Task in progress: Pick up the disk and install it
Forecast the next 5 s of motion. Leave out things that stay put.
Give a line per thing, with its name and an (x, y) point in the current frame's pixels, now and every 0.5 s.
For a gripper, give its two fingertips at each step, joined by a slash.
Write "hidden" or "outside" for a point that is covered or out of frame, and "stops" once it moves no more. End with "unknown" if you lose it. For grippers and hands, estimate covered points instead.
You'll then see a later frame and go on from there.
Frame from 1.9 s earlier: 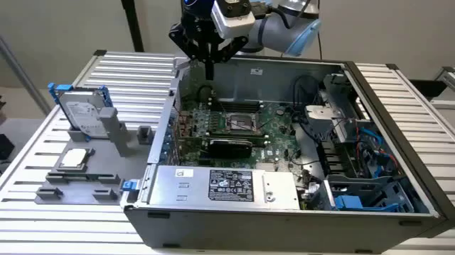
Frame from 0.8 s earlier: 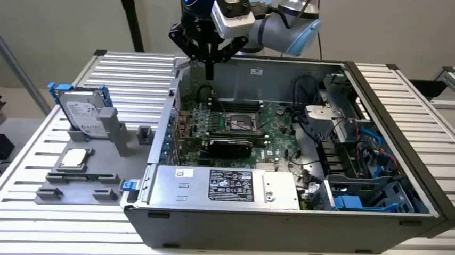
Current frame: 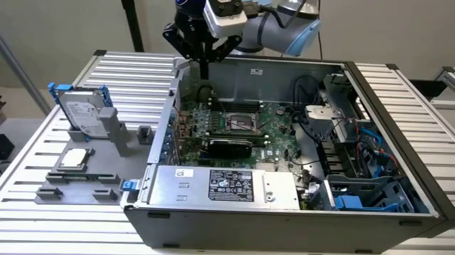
gripper: (204, 77)/(204, 77) (192, 76)/(192, 76) (180, 74)/(180, 74) (168, 73)/(168, 73) (155, 72)/(155, 72) (143, 70)/(143, 70) (131, 69)/(131, 69) (119, 69)/(119, 69) (108, 68)/(108, 68) (96, 68)/(96, 68) (84, 68)/(84, 68)

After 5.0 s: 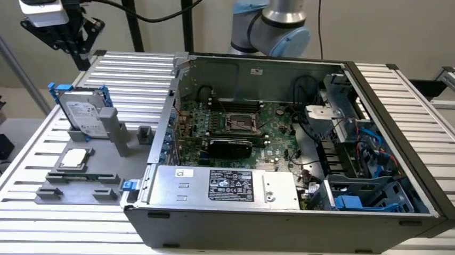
gripper: (84, 68)/(84, 68) (73, 69)/(73, 69) (63, 70)/(63, 70) (56, 70)/(56, 70) stops

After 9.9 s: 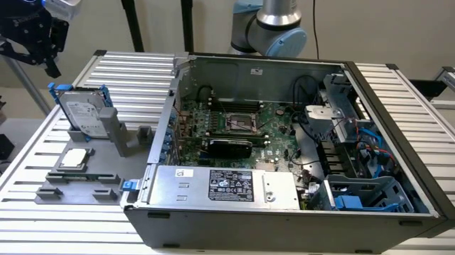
gripper: (54, 75)/(54, 75) (55, 76)/(55, 76) (55, 77)/(55, 77) (56, 78)/(56, 78) (58, 79)/(58, 79) (60, 79)/(60, 79) (62, 78)/(62, 78) (68, 61)/(45, 86) (67, 62)/(45, 87) (67, 64)/(47, 89) (68, 67)/(49, 92)

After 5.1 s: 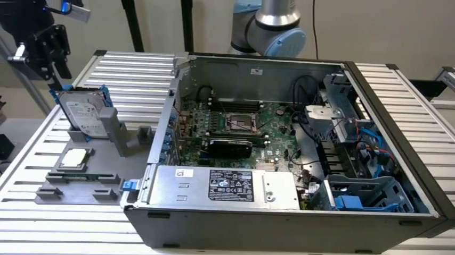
gripper: (68, 68)/(49, 93) (70, 71)/(52, 97) (72, 75)/(54, 100) (73, 78)/(56, 104) (75, 82)/(58, 107) (77, 85)/(60, 110) (77, 85)/(61, 111) (77, 86)/(61, 111) (77, 86)/(61, 111) (72, 103)/(72, 103) (72, 103)/(72, 103)

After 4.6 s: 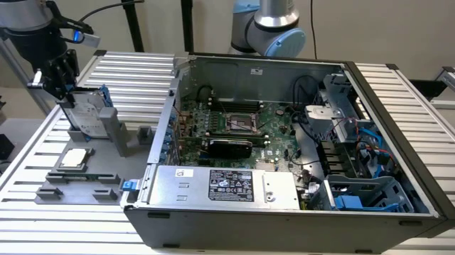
hard disk in blue caddy: (87, 113) (87, 113) (87, 113) (87, 113) (87, 113) (87, 113) (85, 108) (83, 103) (82, 95) (80, 87) (79, 78)
gripper: (72, 103)/(72, 103) (72, 103)/(72, 103) (71, 104)/(71, 104) (71, 104)/(71, 104) (71, 104)/(71, 104) (71, 104)/(71, 104) (69, 101)/(69, 101) (65, 93)/(65, 93) (60, 84)/(60, 84) (57, 75)/(57, 75) (56, 65)/(56, 65)

